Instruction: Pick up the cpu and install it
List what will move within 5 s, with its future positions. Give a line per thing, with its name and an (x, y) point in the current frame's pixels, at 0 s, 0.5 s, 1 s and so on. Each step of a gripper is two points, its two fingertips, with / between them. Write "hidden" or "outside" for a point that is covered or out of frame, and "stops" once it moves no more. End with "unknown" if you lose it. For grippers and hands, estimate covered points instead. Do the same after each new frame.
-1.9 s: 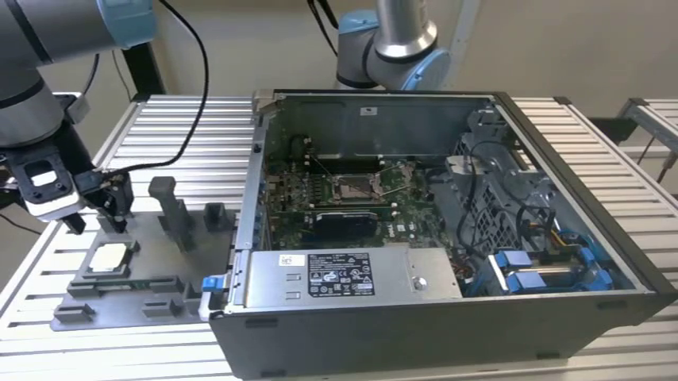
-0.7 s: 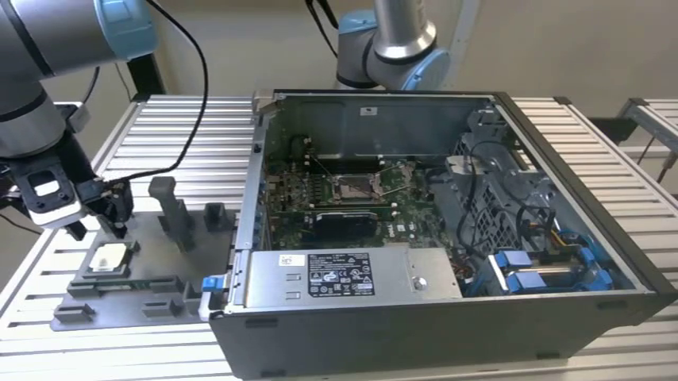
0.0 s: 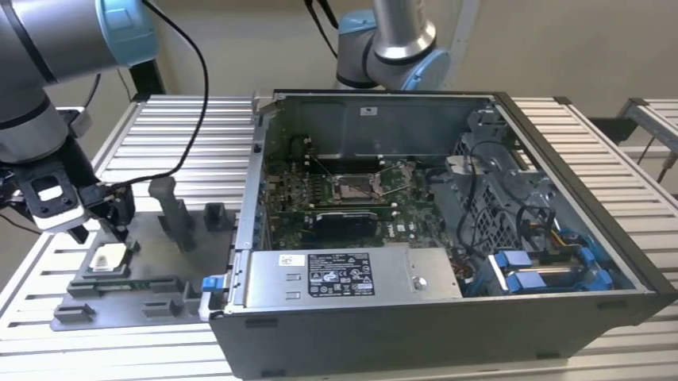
gripper: (129, 233)/(65, 237) (130, 237)/(68, 240) (131, 238)/(68, 242) (131, 239)/(68, 242) (131, 239)/(68, 242) (131, 240)/(68, 243) (131, 242)/(68, 246) (131, 245)/(69, 248) (131, 246)/(69, 250) stops

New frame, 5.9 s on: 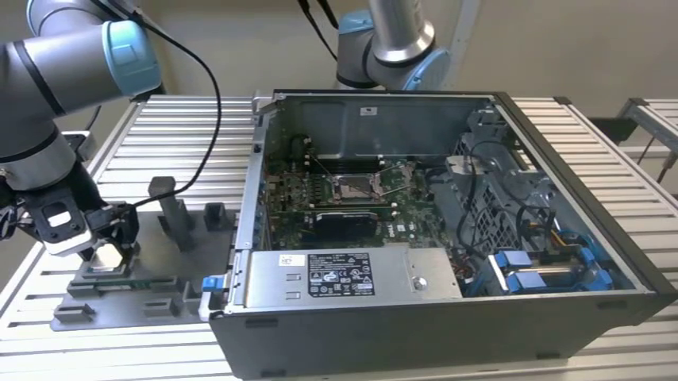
gripper: (132, 251)/(71, 254) (132, 251)/(71, 254) (132, 251)/(71, 254) (132, 251)/(71, 254) (105, 258)/(105, 258) stops

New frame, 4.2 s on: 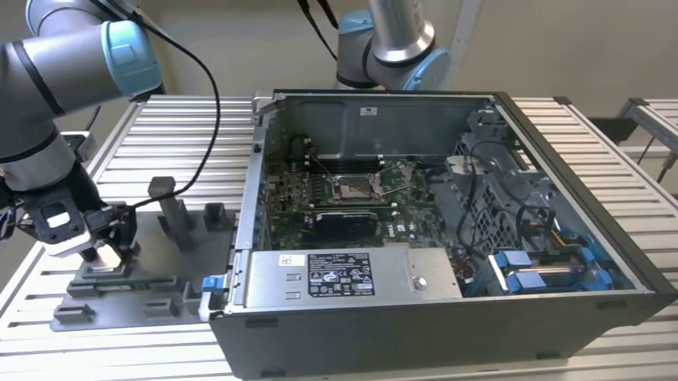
silver square CPU: (107, 257) (104, 255) (101, 251) (95, 245) (90, 239) (85, 233) (78, 224) (72, 215) (63, 202) (56, 192) (49, 181)
gripper: (105, 258)/(105, 258) (104, 256)/(104, 256) (102, 253)/(102, 253) (99, 249)/(99, 249) (94, 242)/(94, 242) (88, 232)/(88, 232) (81, 221)/(81, 221) (74, 210)/(74, 210) (67, 200)/(67, 200) (61, 189)/(61, 189) (53, 176)/(53, 176)

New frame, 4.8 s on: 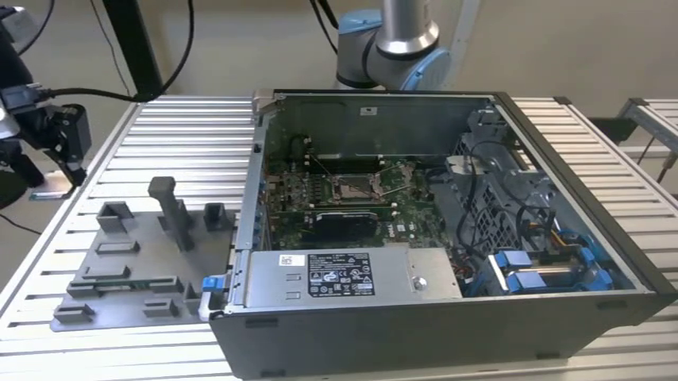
silver square CPU: (52, 186) (44, 174) (38, 164) (34, 158) (30, 152) (28, 148) (30, 148) (48, 147) (67, 146) (87, 145) (104, 142)
gripper: (56, 182)/(56, 182) (49, 169)/(49, 169) (43, 158)/(43, 158) (37, 146)/(37, 146) (35, 144)/(35, 144) (35, 144)/(35, 144) (40, 143)/(40, 143) (57, 143)/(57, 143) (76, 142)/(76, 142) (93, 141)/(93, 141) (110, 139)/(110, 139)

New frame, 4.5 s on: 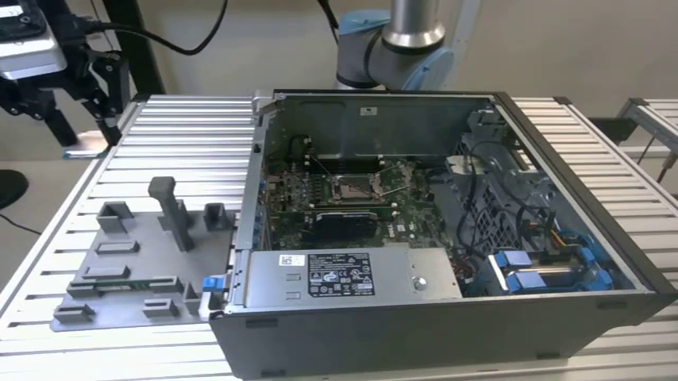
silver square CPU: (87, 145) (104, 142) (120, 139) (137, 136) (154, 133) (171, 130) (187, 127) (203, 124) (219, 121) (236, 117) (253, 114)
gripper: (93, 141)/(93, 141) (110, 139)/(110, 139) (127, 137)/(127, 137) (143, 134)/(143, 134) (159, 131)/(159, 131) (175, 128)/(175, 128) (192, 125)/(192, 125) (208, 122)/(208, 122) (224, 119)/(224, 119) (239, 116)/(239, 116) (257, 113)/(257, 113)

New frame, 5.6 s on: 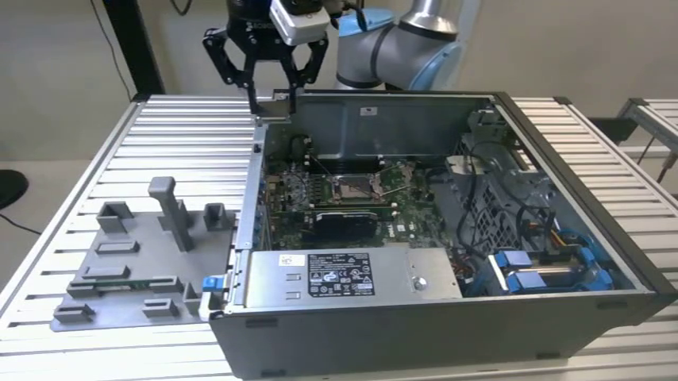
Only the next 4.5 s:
silver square CPU: (274, 110) (278, 110) (281, 109) (284, 109) (287, 108) (290, 108) (295, 107) (298, 107) (302, 107) (306, 106)
gripper: (276, 110)/(276, 110) (287, 109)/(287, 109) (288, 109)/(288, 109) (289, 109)/(289, 109) (289, 109)/(289, 109) (290, 109)/(290, 109) (296, 109)/(296, 109) (300, 108)/(300, 108) (305, 108)/(305, 108) (309, 108)/(309, 108)

